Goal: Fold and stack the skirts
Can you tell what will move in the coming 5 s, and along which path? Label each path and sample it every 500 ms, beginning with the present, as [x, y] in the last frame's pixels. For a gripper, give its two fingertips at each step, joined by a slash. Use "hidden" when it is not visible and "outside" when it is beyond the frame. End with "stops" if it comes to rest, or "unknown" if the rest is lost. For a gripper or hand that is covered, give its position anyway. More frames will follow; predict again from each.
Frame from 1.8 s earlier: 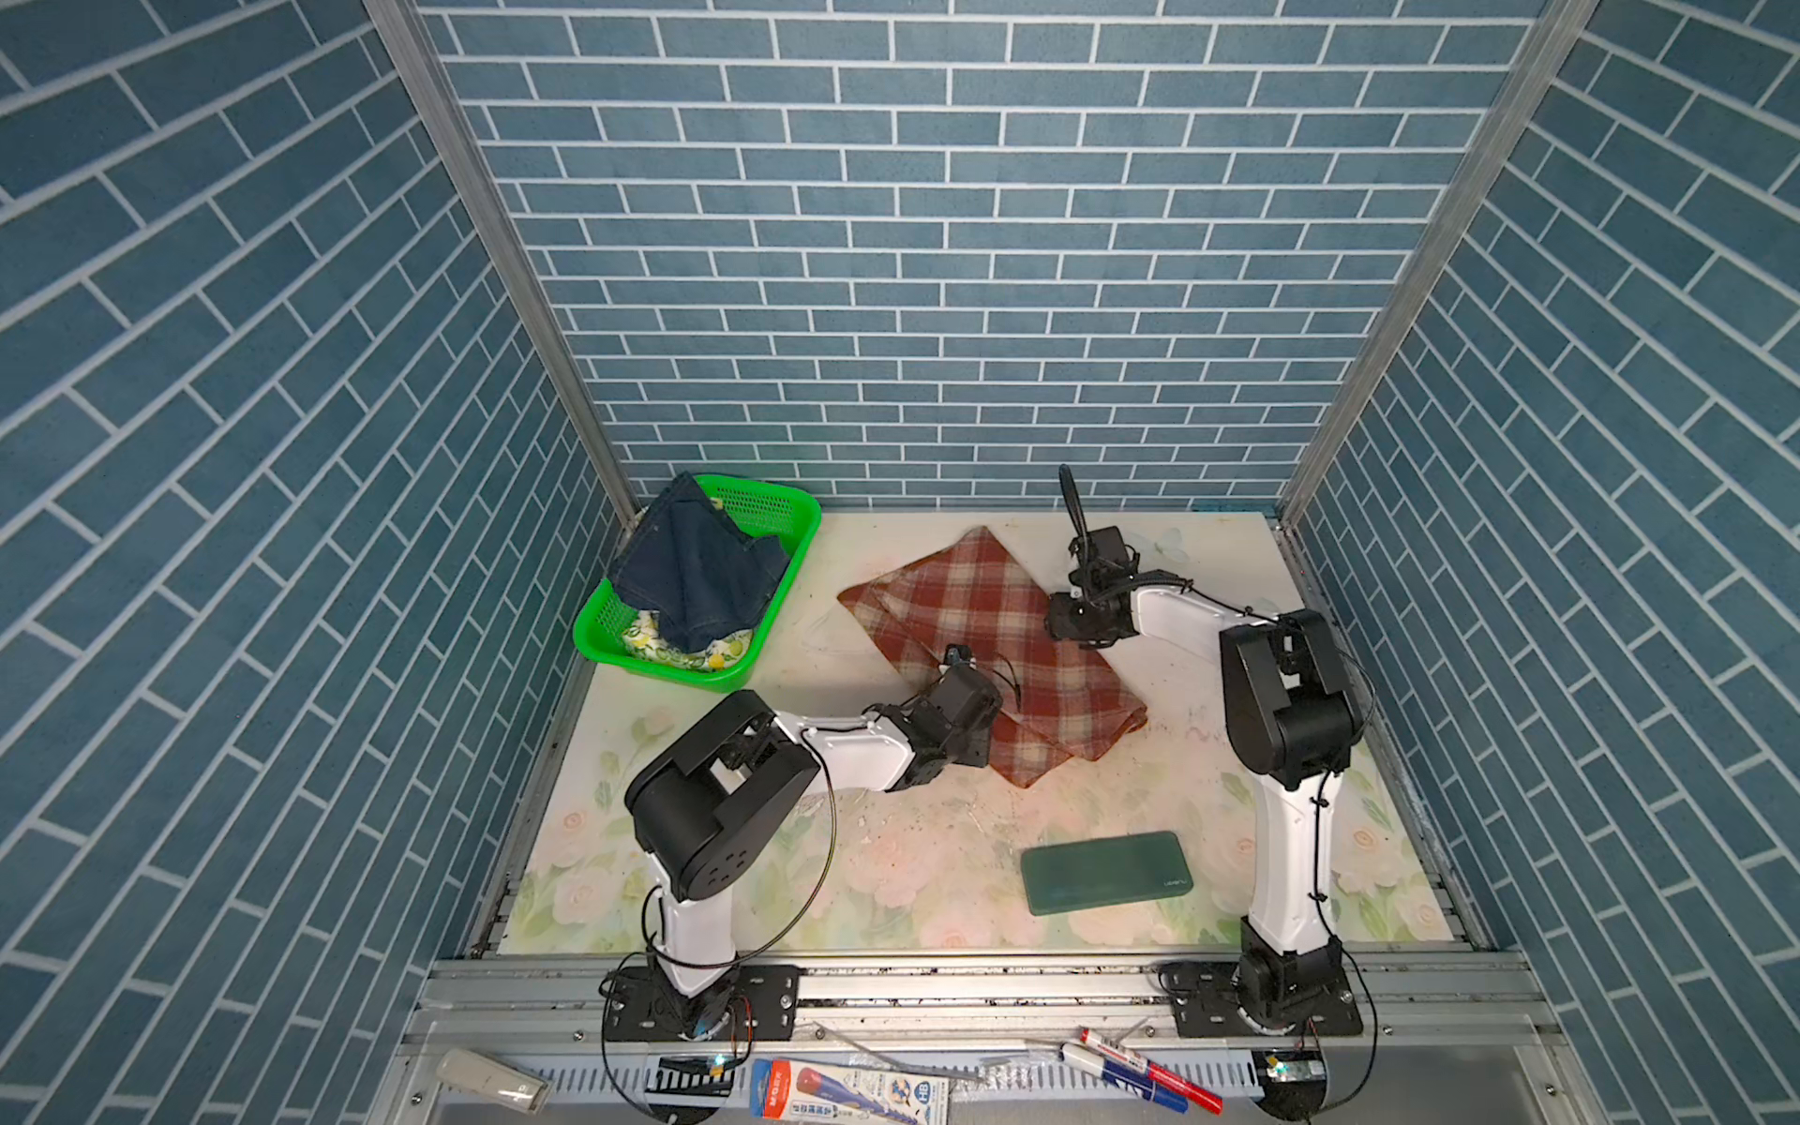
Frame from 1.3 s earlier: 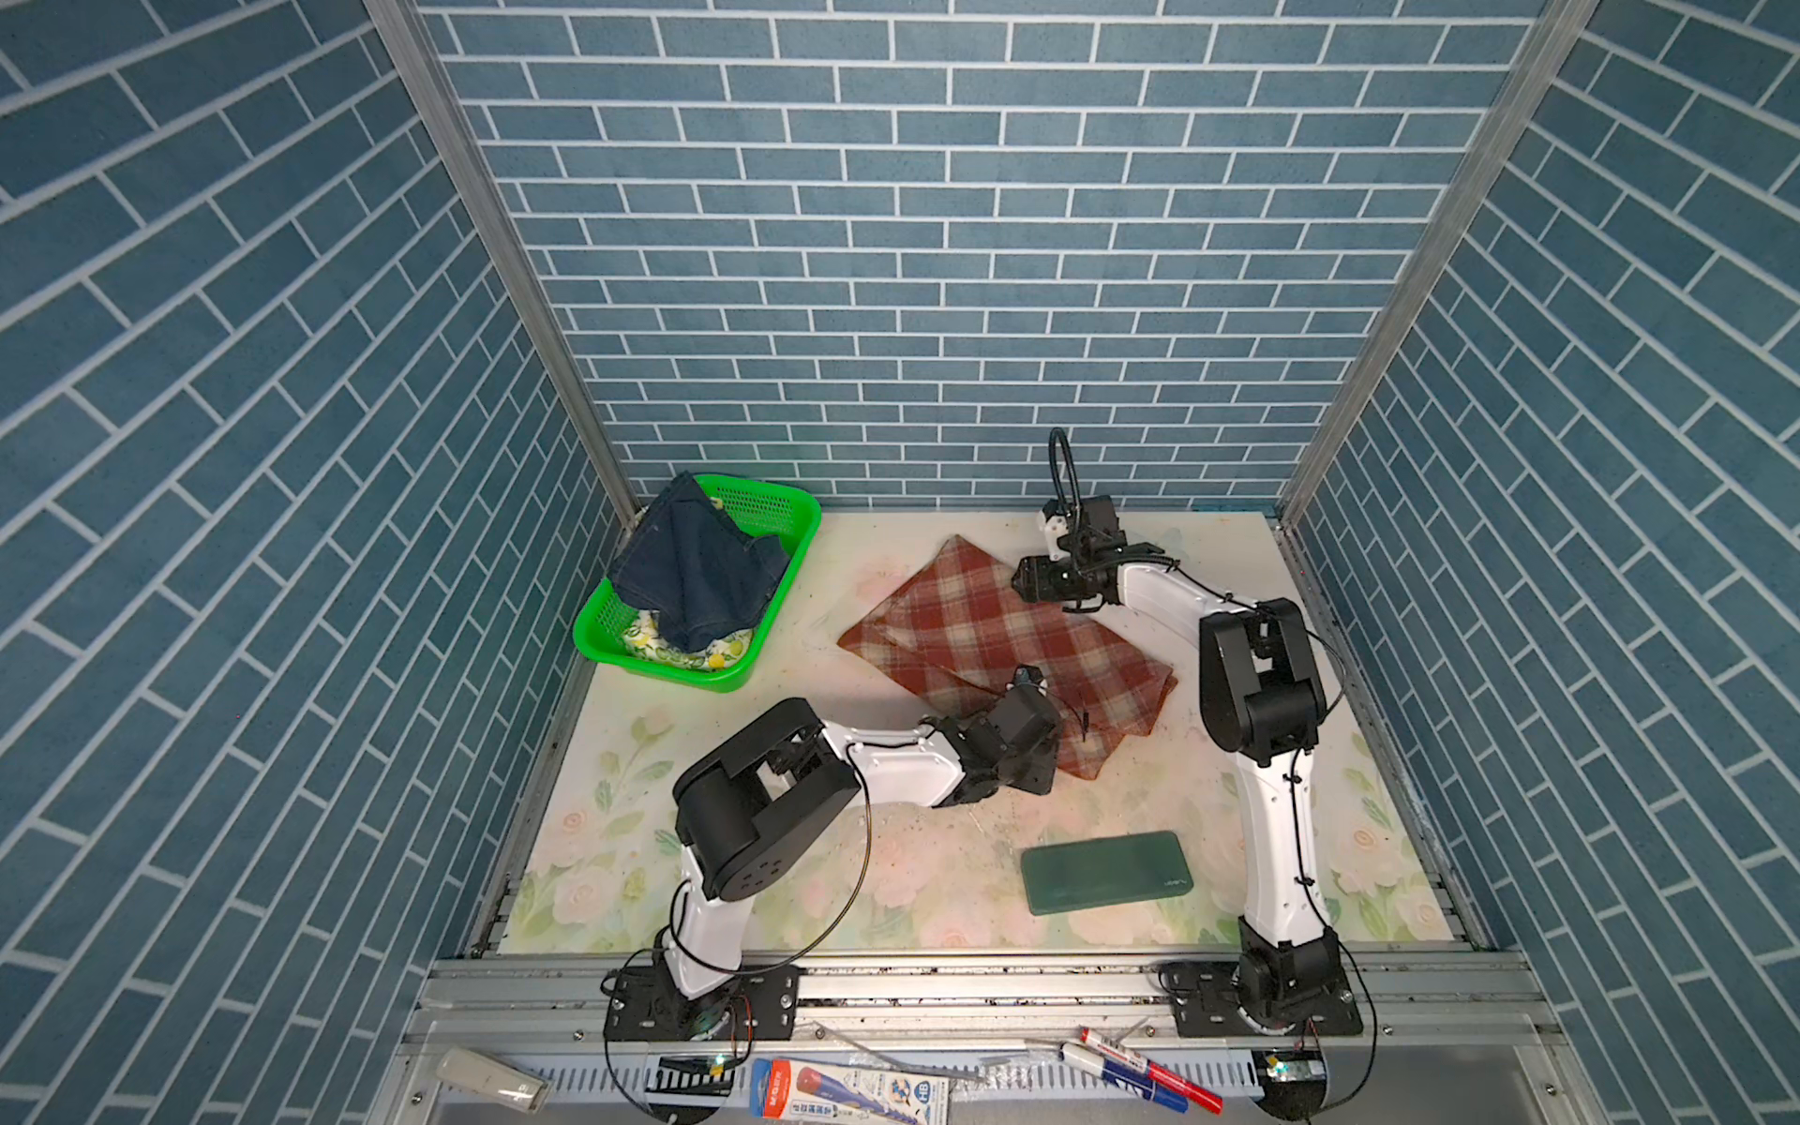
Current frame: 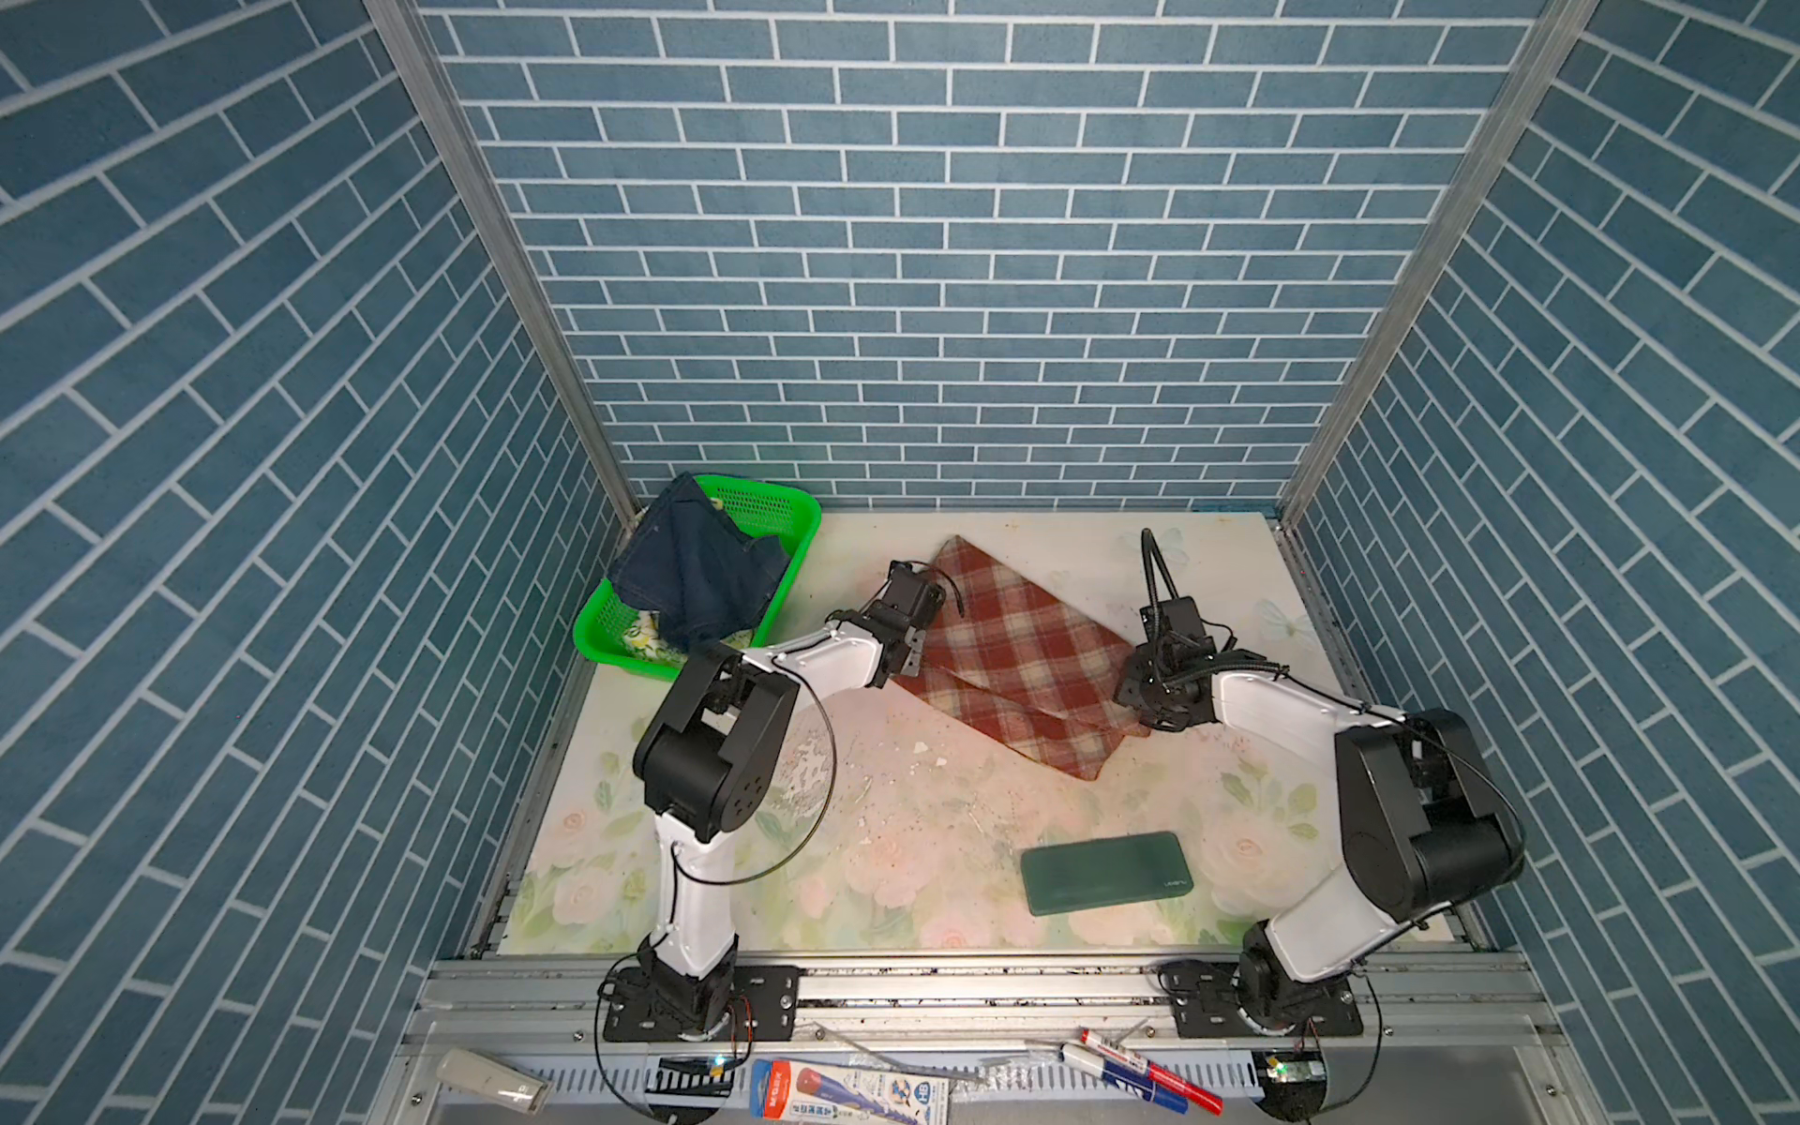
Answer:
robot's left gripper: [869, 640]/[901, 646] [886, 668]/[886, 668] [909, 706]/[941, 710] [871, 695]/[901, 690] [864, 681]/[890, 669] [871, 680]/[888, 671] [876, 679]/[878, 678] [877, 679]/[879, 678] [876, 635]/[878, 635] [834, 594]/[836, 594] [834, 668]/[836, 667]
robot's right gripper: [1120, 688]/[1154, 701] [1101, 656]/[1129, 664] [1100, 575]/[1142, 583] [1129, 605]/[1169, 619] [1126, 622]/[1163, 638] [1127, 620]/[1164, 636] [1138, 628]/[1169, 647] [1133, 644]/[1141, 650] [1143, 616]/[1146, 618] [1134, 579]/[1137, 581] [1118, 660]/[1122, 662]

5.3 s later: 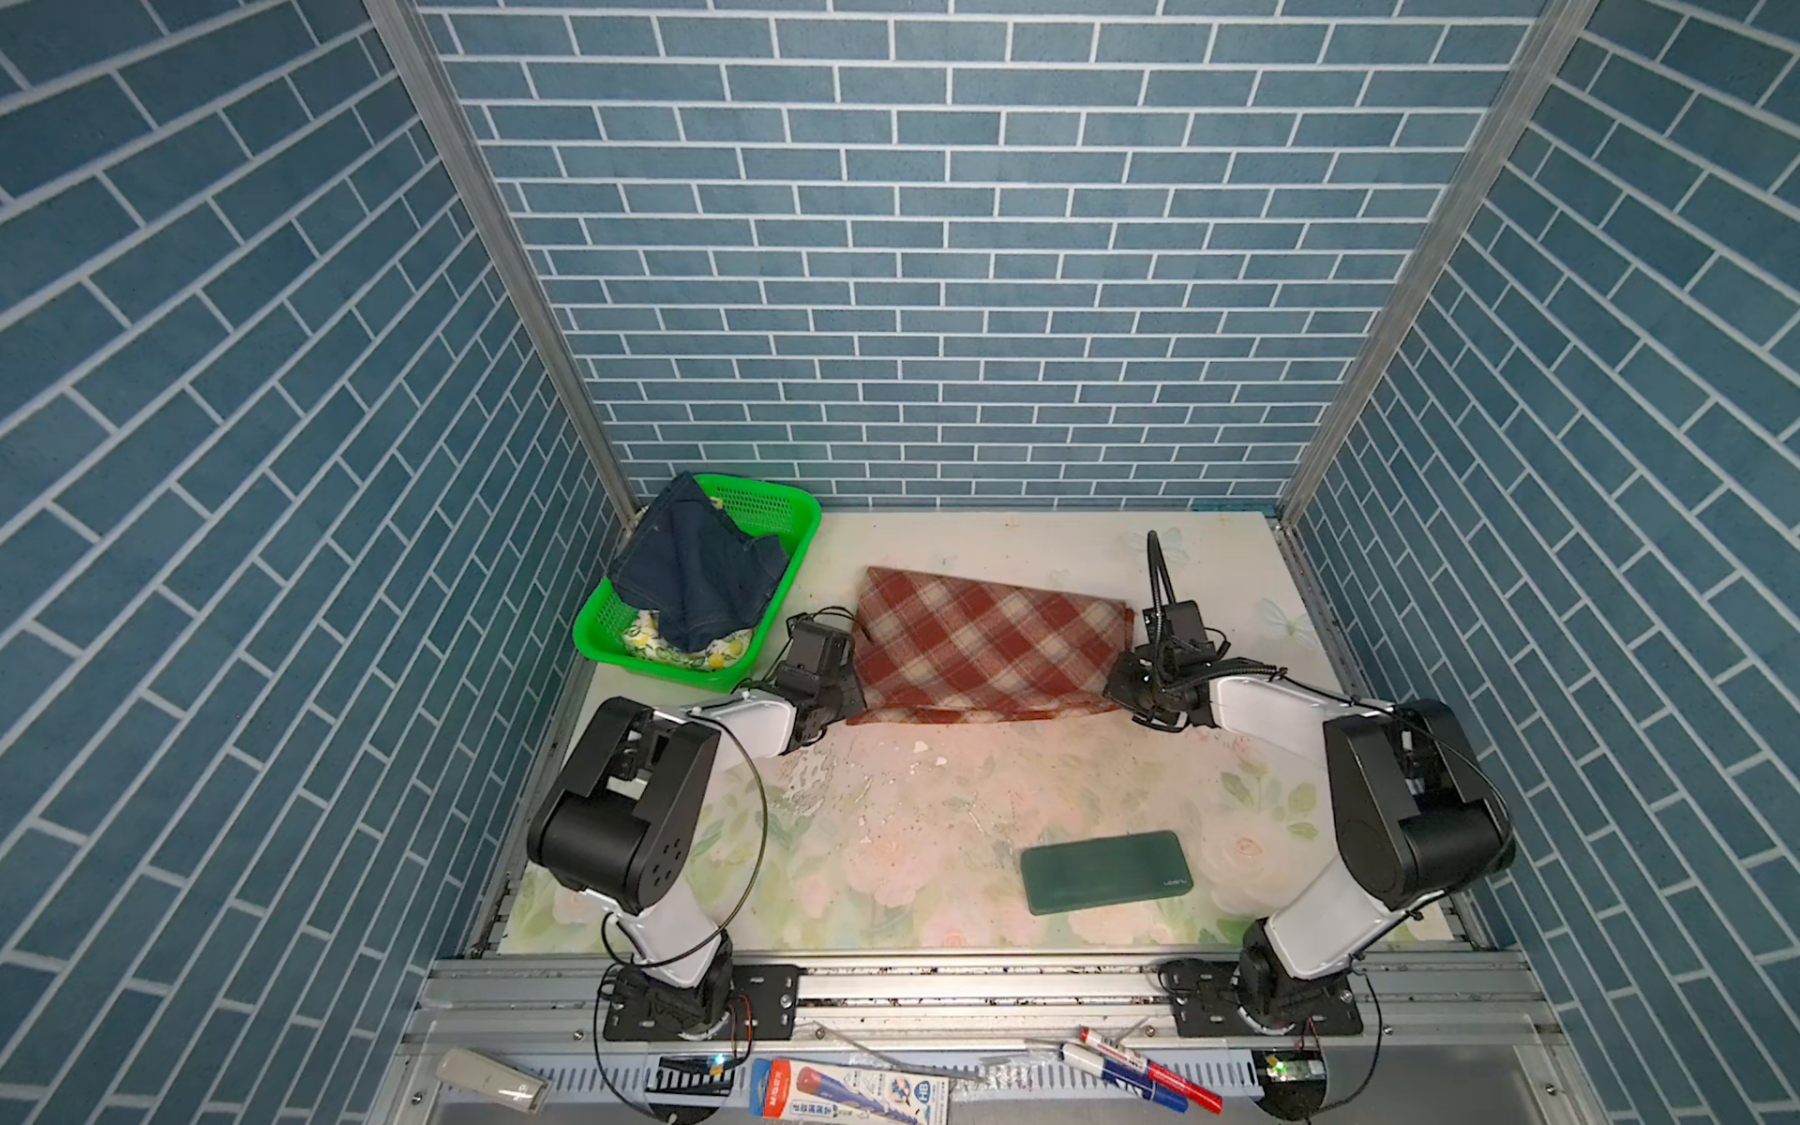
robot's left gripper: [842, 693]/[844, 692] [844, 663]/[846, 663] [855, 700]/[858, 700] [832, 700]/[873, 690] [817, 692]/[866, 686] [825, 688]/[872, 683] [830, 685]/[873, 680] [871, 662]/[896, 658] [914, 665]/[927, 663] stops
robot's right gripper: [1114, 689]/[1117, 690] [1121, 672]/[1124, 673] [1131, 676]/[1133, 678] [1134, 660]/[1170, 679] [1122, 679]/[1150, 705] [1125, 673]/[1129, 680] [1138, 685]/[1140, 688] [1168, 681]/[1171, 684] [1137, 634]/[1141, 635] [1038, 622]/[1042, 622] [960, 634]/[963, 635]

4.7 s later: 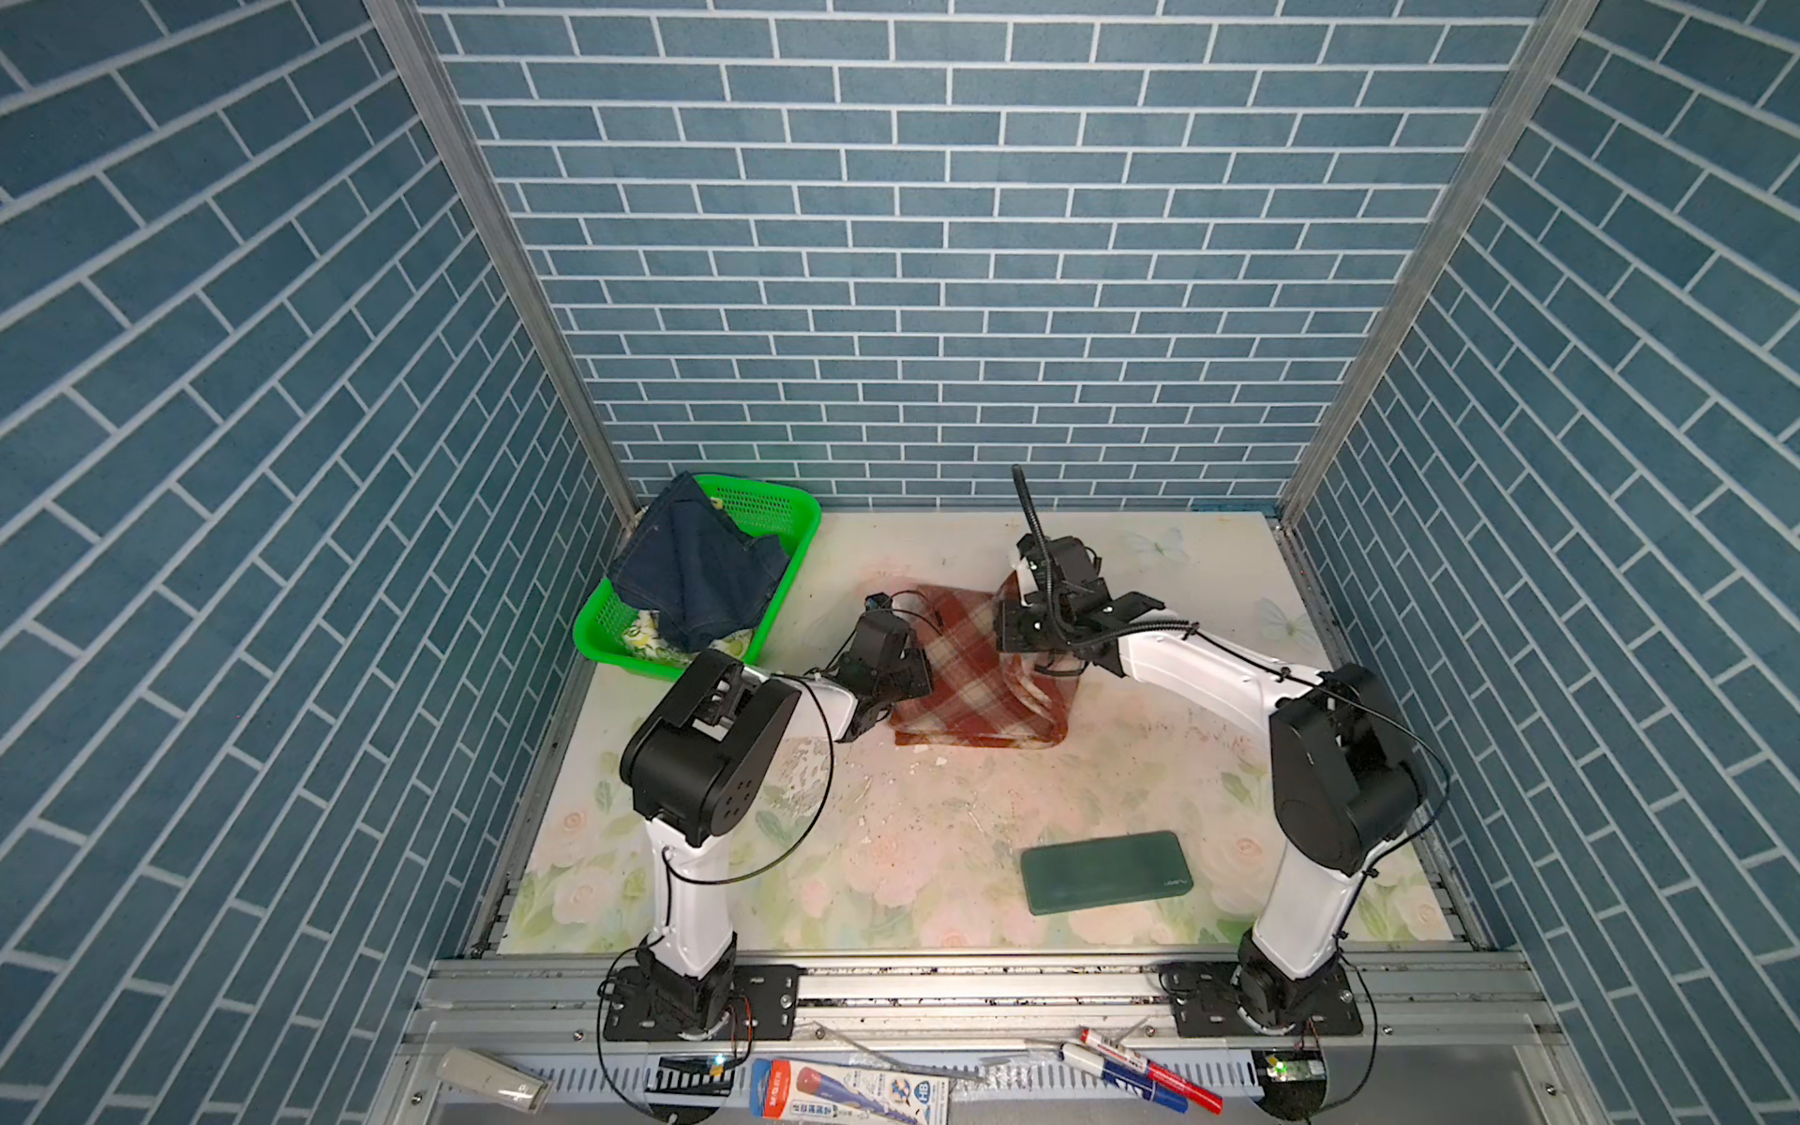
red plaid skirt: [979, 669] [970, 669] [973, 673] [979, 675] [993, 675] [1007, 675] stops
robot's left gripper: [919, 669]/[927, 667] [918, 673]/[926, 672] [918, 677]/[925, 675] [918, 677]/[925, 676] [950, 688]/[965, 686] [920, 702]/[952, 697] [919, 672]/[946, 665] [934, 655]/[970, 649] [939, 660]/[971, 656] [930, 648]/[956, 646] [926, 653]/[959, 650]
robot's right gripper: [995, 625]/[999, 625] [935, 632]/[938, 633] [929, 635]/[948, 638] [973, 599]/[997, 606] [1033, 591]/[1064, 597] [1036, 616]/[1072, 616] [1039, 628]/[1074, 627] [1056, 648]/[1091, 649] [1059, 644]/[1095, 645] [1044, 647]/[1081, 646] [1041, 643]/[1080, 643]

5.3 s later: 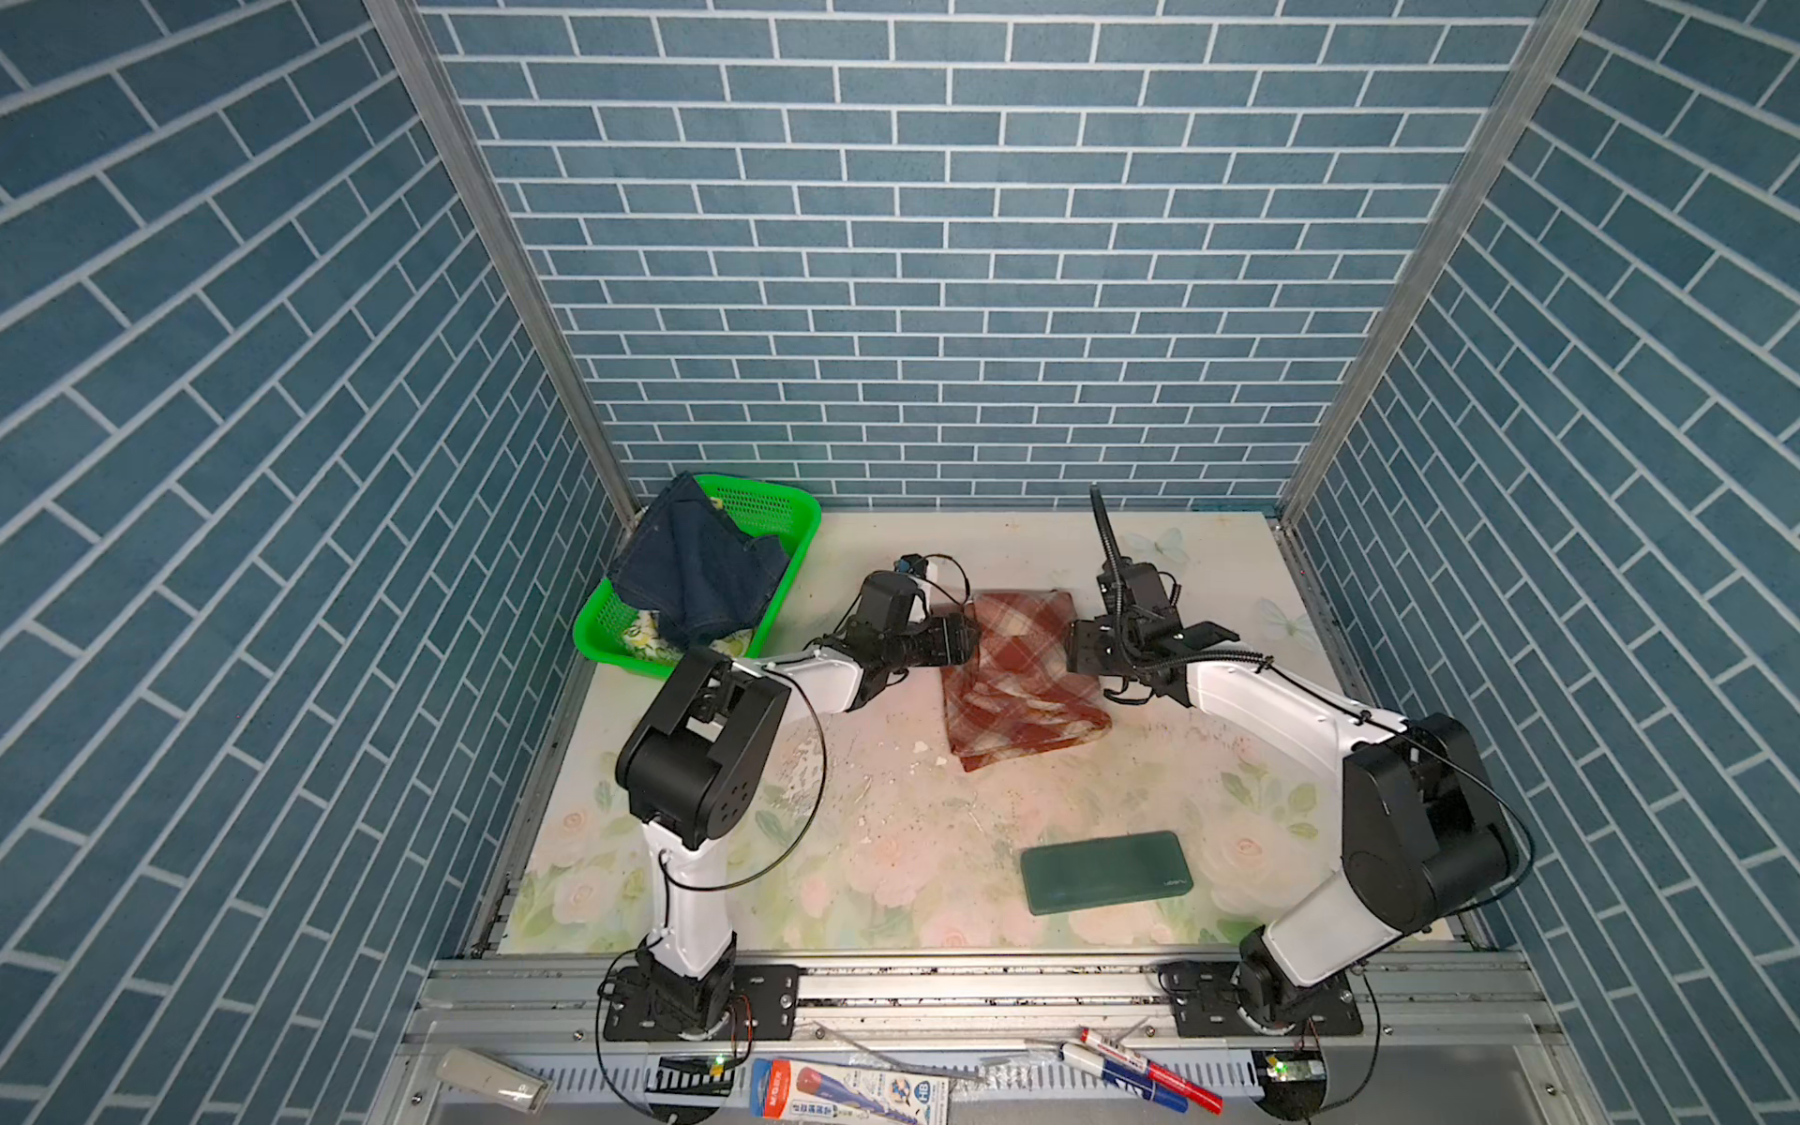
robot's left gripper: [943, 633]/[981, 631] [957, 639]/[994, 639] [974, 641]/[1004, 641] [992, 636]/[998, 634] [998, 603]/[1003, 600] [973, 643]/[978, 640] [960, 669]/[964, 665] stops
robot's right gripper: [1066, 644]/[1107, 647] [1064, 643]/[1107, 646] [1067, 646]/[1110, 650] [1072, 649]/[1115, 652] [1077, 645]/[1120, 649] [1080, 646]/[1123, 650] [1064, 654]/[1108, 654] [996, 698]/[1036, 681] [959, 726]/[1003, 700] [963, 717]/[996, 701] [990, 697]/[998, 693]

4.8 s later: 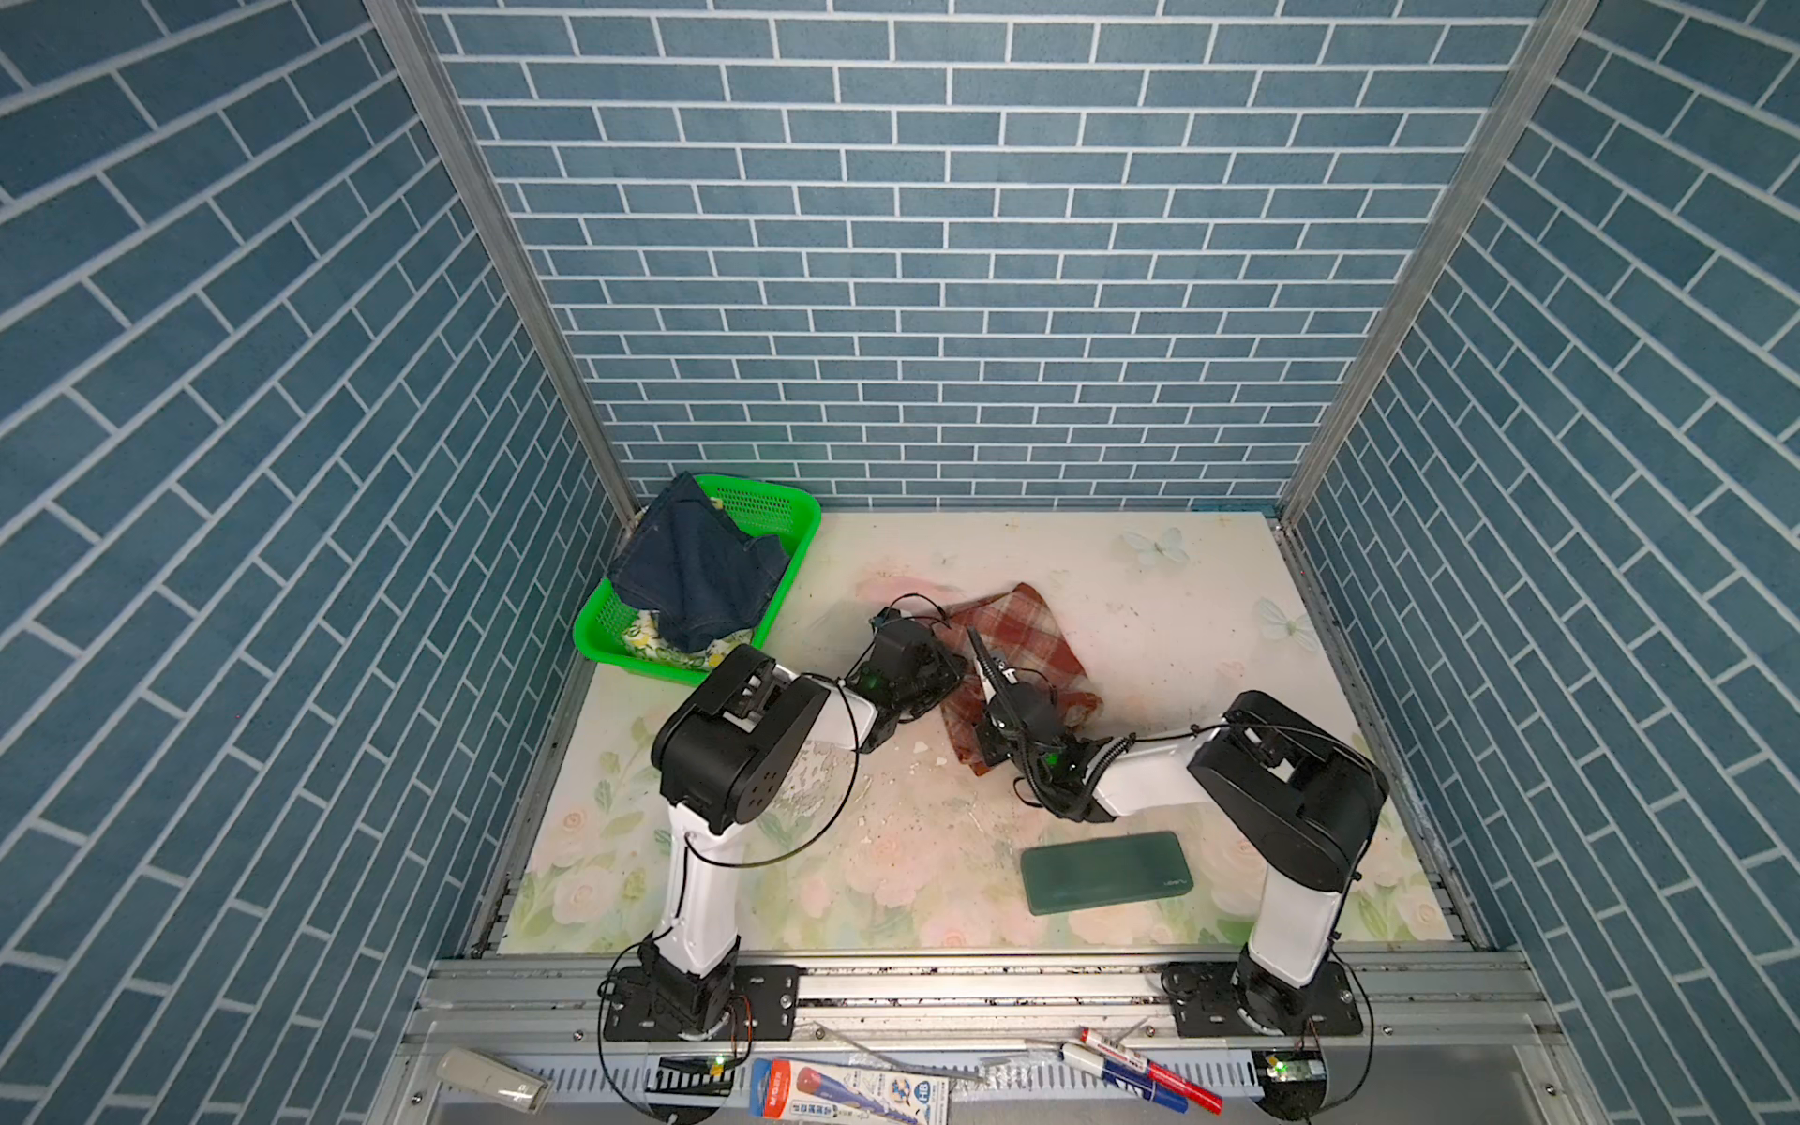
robot's left gripper: [959, 666]/[963, 662] [971, 643]/[975, 640] [962, 656]/[966, 653] [941, 677]/[945, 673] [941, 676]/[945, 672] [942, 676]/[946, 673] [917, 647]/[945, 633] [956, 665]/[980, 664] [968, 708]/[978, 709] [964, 710]/[964, 710] [938, 692]/[941, 692]
robot's right gripper: [984, 702]/[992, 698] [995, 686]/[1003, 683] [988, 698]/[996, 694] [975, 717]/[1007, 705] [1021, 689]/[1043, 688] [1032, 726]/[1051, 726] [1048, 638]/[1070, 641] [1034, 628]/[1056, 633] [1031, 646]/[1054, 652] [1043, 626]/[1082, 633] [1040, 645]/[1078, 648]

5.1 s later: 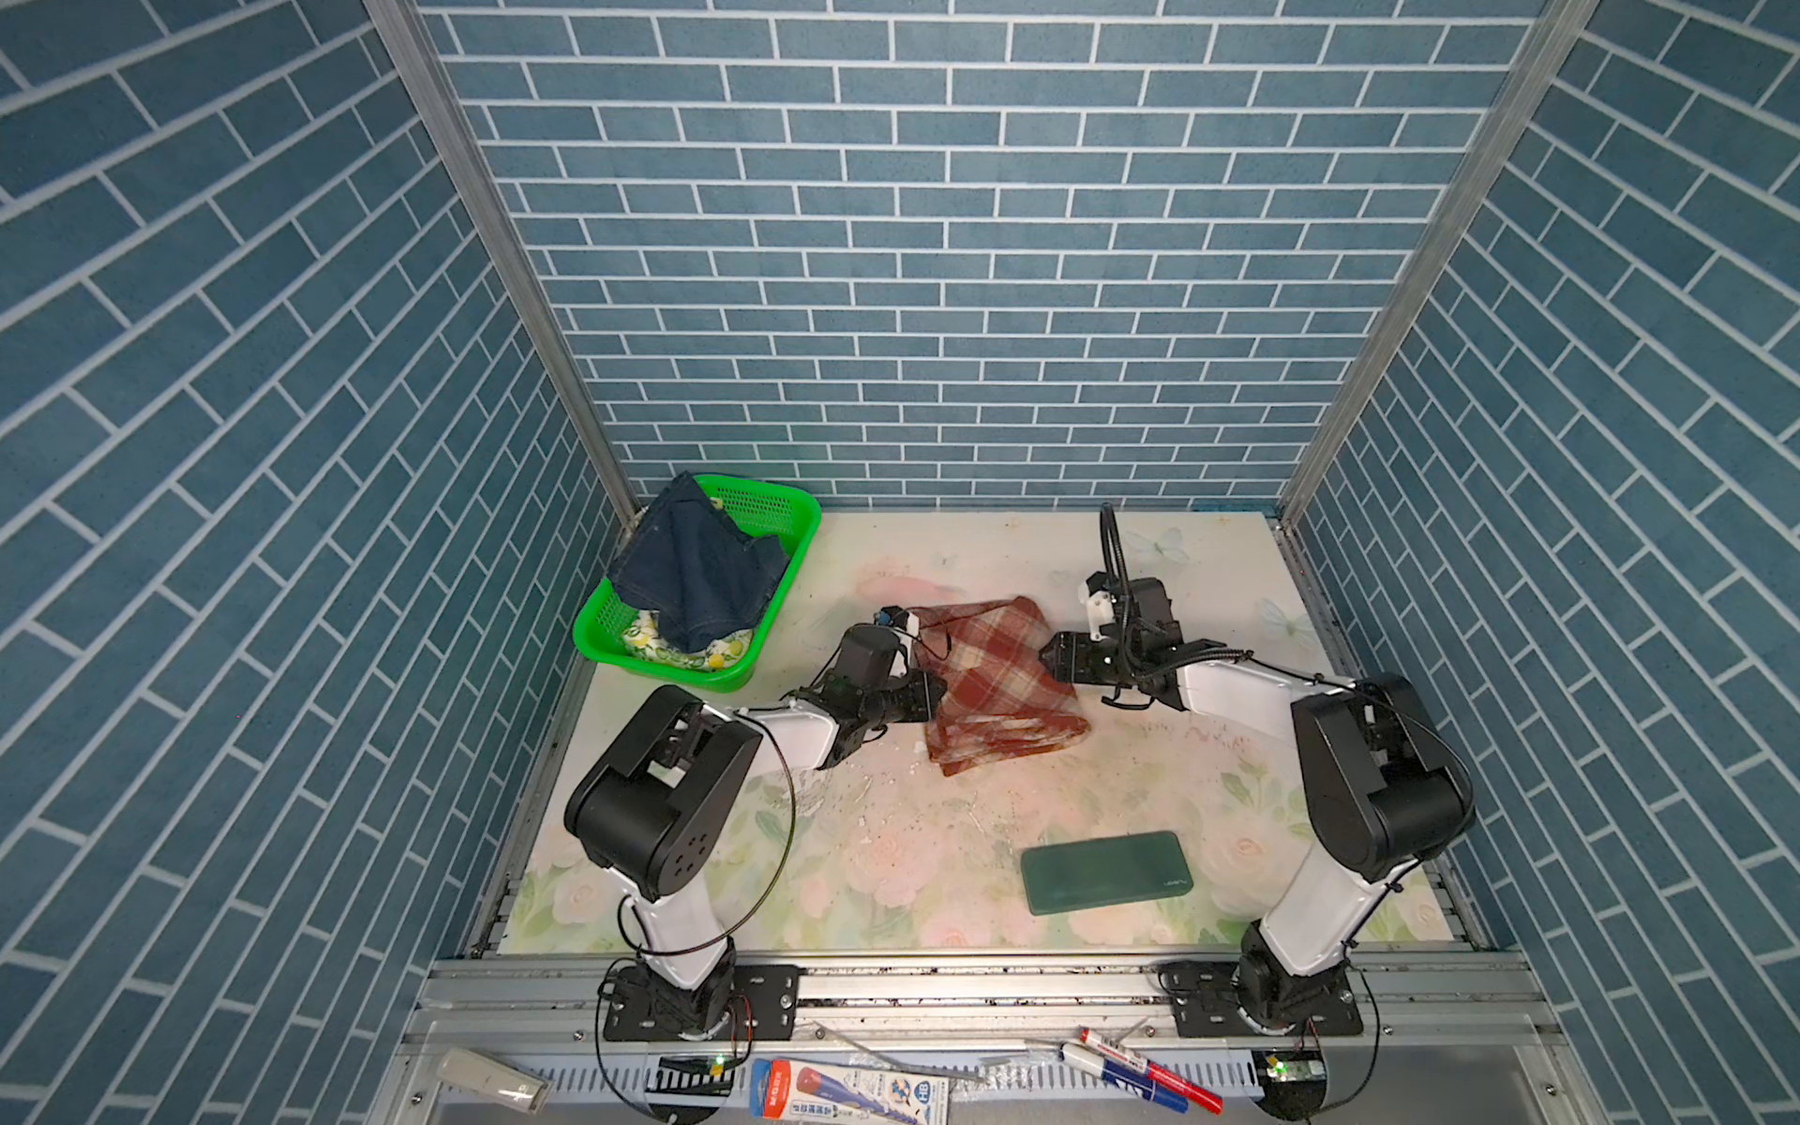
red plaid skirt: [998, 683] [998, 683] [998, 683] [998, 683] [998, 683] [996, 683] [988, 678] [984, 675] [993, 652] [1153, 588] [1189, 582]
robot's left gripper: [938, 686]/[946, 686] [958, 629]/[969, 629] [980, 647]/[990, 646] [967, 621]/[990, 619] [925, 630]/[957, 628] [915, 661]/[941, 660] [920, 647]/[930, 647] [918, 641]/[931, 641] [911, 603]/[950, 595] [907, 631]/[943, 620] [904, 620]/[938, 609]
robot's right gripper: [1040, 656]/[1077, 658] [1026, 671]/[1063, 670] [1013, 726]/[1047, 722] [1028, 686]/[1064, 687] [1044, 618]/[1088, 628] [1024, 631]/[1065, 638] [1006, 611]/[1038, 616] [1003, 616]/[1006, 616] [1030, 598]/[1034, 600] [1222, 583]/[1225, 588] [1282, 592]/[1283, 598]

